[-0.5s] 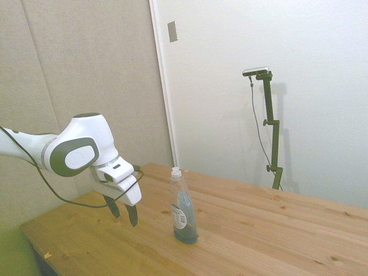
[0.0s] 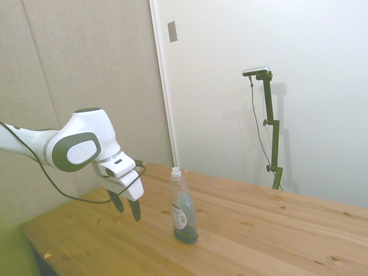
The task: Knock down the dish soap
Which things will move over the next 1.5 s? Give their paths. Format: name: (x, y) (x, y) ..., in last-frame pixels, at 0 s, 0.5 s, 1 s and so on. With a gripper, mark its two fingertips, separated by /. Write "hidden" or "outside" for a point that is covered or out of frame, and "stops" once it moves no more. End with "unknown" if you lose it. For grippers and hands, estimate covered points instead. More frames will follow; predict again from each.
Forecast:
gripper: (136, 216)/(122, 208) (148, 214)/(138, 208) (161, 206)/(158, 204) (183, 196)/(183, 196)

